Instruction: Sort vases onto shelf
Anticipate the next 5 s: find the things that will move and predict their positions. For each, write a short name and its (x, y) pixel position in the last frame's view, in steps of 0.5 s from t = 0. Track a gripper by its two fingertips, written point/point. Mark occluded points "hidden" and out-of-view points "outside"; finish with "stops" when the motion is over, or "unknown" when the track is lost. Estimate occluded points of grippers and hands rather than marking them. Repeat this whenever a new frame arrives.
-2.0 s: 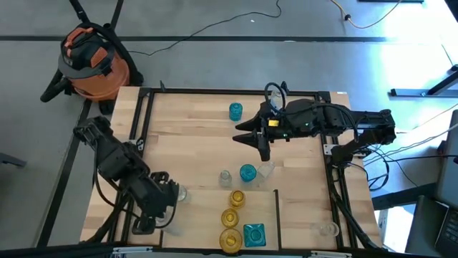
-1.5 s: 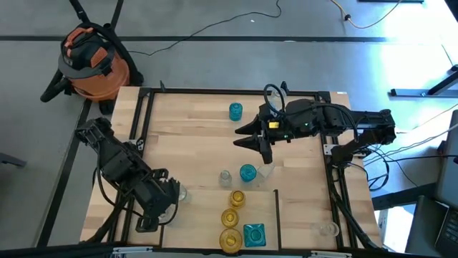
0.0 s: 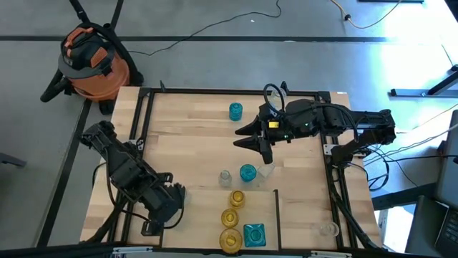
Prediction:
clear round glass vase: (180, 193) (180, 193) (180, 193) (180, 193) (180, 193) (180, 193) (180, 194) (180, 194) (178, 195) (175, 197) (172, 199)
robot's left gripper: (168, 212)/(168, 215) (169, 211)/(168, 214) (170, 208)/(169, 212) (170, 207)/(169, 214) (176, 197)/(175, 204) (192, 170)/(192, 177) (191, 175)/(191, 181) (193, 183)/(193, 188) (191, 186)/(190, 191) (184, 185)/(183, 190) (179, 184)/(178, 189)
robot's right gripper: (234, 142)/(235, 133) (234, 143)/(235, 134) (234, 143)/(235, 135) (234, 143)/(235, 135) (235, 145)/(236, 137) (234, 169)/(234, 160) (236, 184)/(236, 174) stops

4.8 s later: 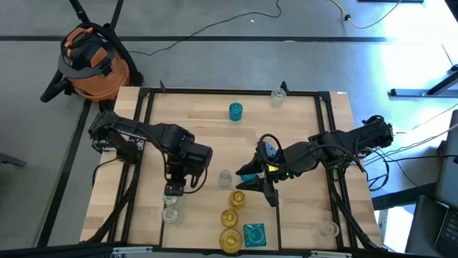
clear round glass vase: (171, 215) (171, 216) (171, 218) (170, 224) (170, 231) (170, 236) stops
clear round glass vase: (172, 199) (171, 199) (171, 202) (171, 207) (170, 214) (170, 218) stops
robot's left gripper: (179, 186)/(178, 191) (178, 181)/(177, 187) (175, 186)/(175, 192) (175, 192)/(175, 198) (175, 199)/(174, 205) (176, 203)/(176, 209) (175, 205)/(175, 211) (192, 184)/(192, 190) (179, 140)/(179, 146) (182, 136)/(181, 142) (184, 131)/(183, 137)
robot's right gripper: (236, 185)/(236, 174) (236, 185)/(236, 174) (236, 185)/(236, 174) (236, 185)/(236, 174) (236, 185)/(236, 174) (236, 185)/(236, 174) (237, 187)/(236, 176) (245, 157)/(249, 147) (293, 181)/(298, 173) (333, 212)/(340, 208) (334, 227)/(339, 223)

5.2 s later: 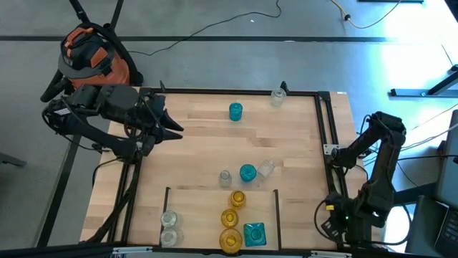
tall clear glass vase: hidden hidden hidden (250, 135) (239, 138) (235, 135) hidden hidden (166, 128) (166, 166) (167, 177)
robot's left gripper: (184, 131)/(183, 137) (193, 133)/(192, 139) (208, 128)/(208, 135) (244, 119)/(245, 133) (247, 134)/(245, 152) (242, 131)/(243, 141) (240, 126)/(240, 136) (222, 116)/(224, 125) (185, 123)/(184, 132) (181, 166)/(175, 173) (184, 183)/(178, 190)
robot's right gripper: (333, 226)/(338, 222) (323, 223)/(323, 222) (293, 164)/(293, 164) (262, 135)/(262, 135) (241, 139)/(241, 139) (238, 137)/(238, 137) (237, 135)/(237, 135) (242, 133)/(244, 130) (252, 128)/(255, 125) stops

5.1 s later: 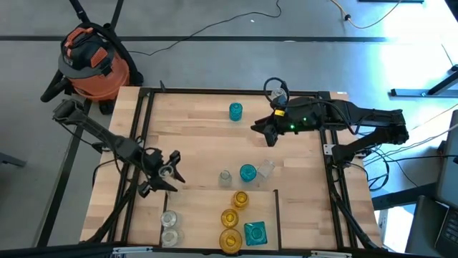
robot's left gripper: (184, 183)/(178, 191) (187, 191)/(181, 198) (188, 191)/(180, 200) (186, 191)/(179, 199) (185, 191)/(177, 199) (185, 190)/(177, 198) (189, 186)/(181, 194) (190, 183)/(180, 194) (188, 176)/(177, 188) stops

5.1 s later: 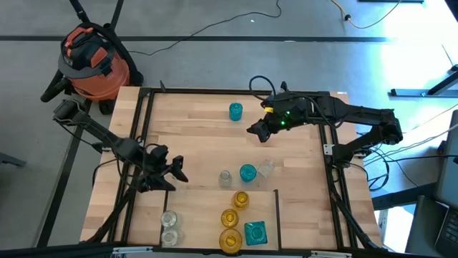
tall clear glass vase: (168, 180) (168, 183) (168, 188) (169, 193) stops
robot's left gripper: (188, 182)/(176, 190) (188, 185)/(177, 191) (185, 189)/(174, 193) (185, 195)/(175, 197) (190, 187)/(179, 190) (200, 142)/(190, 144) (193, 104)/(183, 109) (191, 96)/(183, 102) (191, 96)/(183, 101) (194, 98)/(187, 103) (195, 103)/(188, 108)
robot's right gripper: (248, 130)/(251, 127) (248, 130)/(251, 127) (248, 129)/(251, 126) (248, 129)/(251, 126) (248, 129)/(251, 126) (248, 117)/(252, 114) (236, 111)/(241, 108) (232, 109)/(240, 105) (232, 111)/(237, 108) (232, 112)/(232, 112) (228, 111)/(235, 107)

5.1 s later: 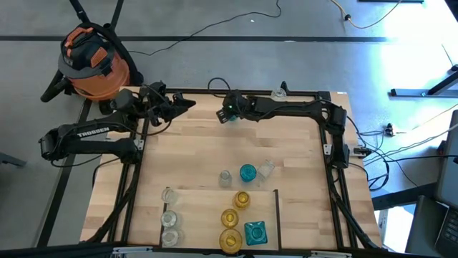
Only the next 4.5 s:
teal glass vase: (231, 113) (230, 114) (227, 123) (226, 124) (227, 124) (225, 125) (225, 129) (224, 133) (221, 136) (220, 138)
robot's left gripper: (195, 103)/(188, 108) (195, 102)/(188, 108) (200, 109)/(195, 112) (200, 110)/(196, 113) (200, 101)/(197, 100) stops
robot's right gripper: (225, 109)/(233, 105) (228, 108)/(229, 107) (226, 111)/(226, 111) (223, 115)/(223, 114) (223, 117)/(231, 112) (223, 120)/(225, 118) (225, 124)/(226, 123) (225, 127)/(225, 127) (217, 129)/(223, 120) (215, 140)/(221, 133)

